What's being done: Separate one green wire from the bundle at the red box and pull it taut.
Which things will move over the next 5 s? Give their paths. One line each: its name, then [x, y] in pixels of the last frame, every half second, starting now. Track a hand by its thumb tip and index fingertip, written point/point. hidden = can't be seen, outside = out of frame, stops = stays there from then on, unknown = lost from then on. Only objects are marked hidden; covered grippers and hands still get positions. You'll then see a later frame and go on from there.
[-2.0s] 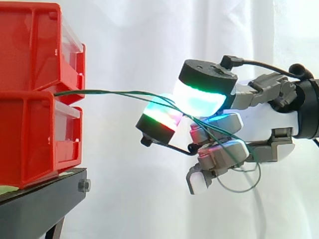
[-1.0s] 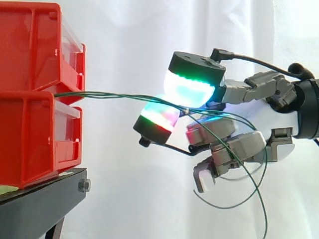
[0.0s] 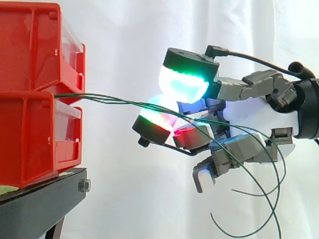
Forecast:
green wire bundle: [198, 124] [198, 123] [200, 117] [199, 107] [199, 103] [199, 103] [199, 97] [207, 70] [208, 64] [199, 74] [198, 80]
five-fingered robot hand: [178, 100]/[166, 98] [177, 99]/[166, 98] [177, 99]/[166, 98] [177, 98]/[166, 98] [176, 95]/[166, 99] [175, 91]/[166, 101] [179, 86]/[168, 93] [193, 57]/[182, 65] [193, 54]/[185, 58] [195, 59]/[184, 57] [193, 48]/[184, 58]

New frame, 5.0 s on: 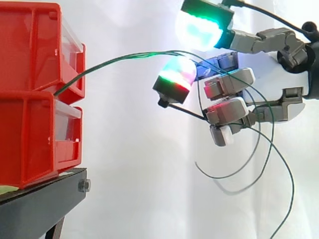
green wire bundle: [198, 80] [193, 80] [190, 79] [190, 78] [189, 78] [189, 79] stops
five-fingered robot hand: [193, 48]/[184, 58] [192, 58]/[180, 59] [190, 62]/[177, 58] [186, 58]/[177, 56] [185, 51]/[176, 56] [185, 56]/[177, 56] [184, 57]/[177, 56] [184, 54]/[177, 56] [183, 43]/[176, 55] [183, 57]/[178, 56] [193, 64]/[179, 57]

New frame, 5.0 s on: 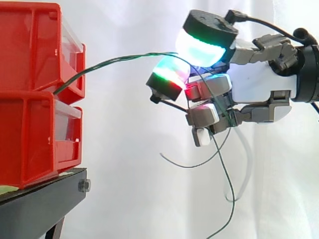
five-fingered robot hand: [193, 64]/[179, 57] [186, 59]/[179, 56] [188, 59]/[178, 56] [190, 59]/[179, 56] [183, 56]/[178, 56] [184, 51]/[177, 54] [185, 44]/[177, 53] [185, 54]/[179, 52] [187, 56]/[179, 52] [183, 53]/[182, 51] [183, 51]/[181, 51]

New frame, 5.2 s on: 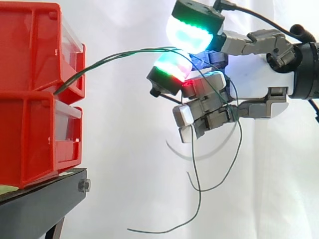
five-fingered robot hand: [183, 51]/[180, 51] [191, 52]/[180, 51] [185, 51]/[180, 50] [182, 50]/[180, 50] [184, 51]/[180, 51] [186, 52]/[180, 51] [190, 57]/[179, 51] [183, 47]/[179, 50] [188, 57]/[180, 51] [189, 53]/[179, 49] [181, 40]/[178, 48]

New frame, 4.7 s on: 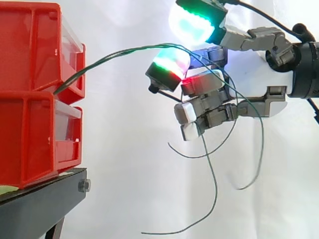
green wire bundle: [185, 76] [185, 76] [185, 75] [184, 75] [182, 76] [182, 76] [181, 76] [181, 76] [182, 75] [179, 73] [178, 91]
five-fingered robot hand: [185, 41]/[178, 48] [179, 39]/[178, 48] [181, 38]/[178, 47] [184, 48]/[178, 46] [190, 52]/[178, 45] [188, 45]/[177, 45] [191, 57]/[176, 44] [187, 43]/[176, 43] [182, 44]/[178, 43] [179, 41]/[176, 40] [186, 63]/[179, 61]

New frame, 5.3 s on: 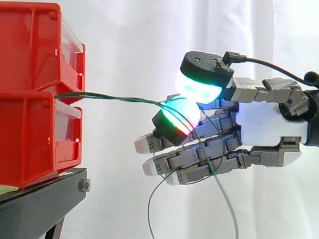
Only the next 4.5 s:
green wire bundle: [183, 123] [203, 115] [211, 103] [206, 78] [208, 52] [212, 42] [218, 75] [223, 102] stops
five-fingered robot hand: [194, 101]/[188, 100] [219, 96]/[216, 96] [230, 84]/[228, 85] [223, 55]/[219, 56] [225, 29]/[219, 28] [235, 21]/[227, 16] [241, 53]/[234, 50] [245, 78]/[240, 77] stops

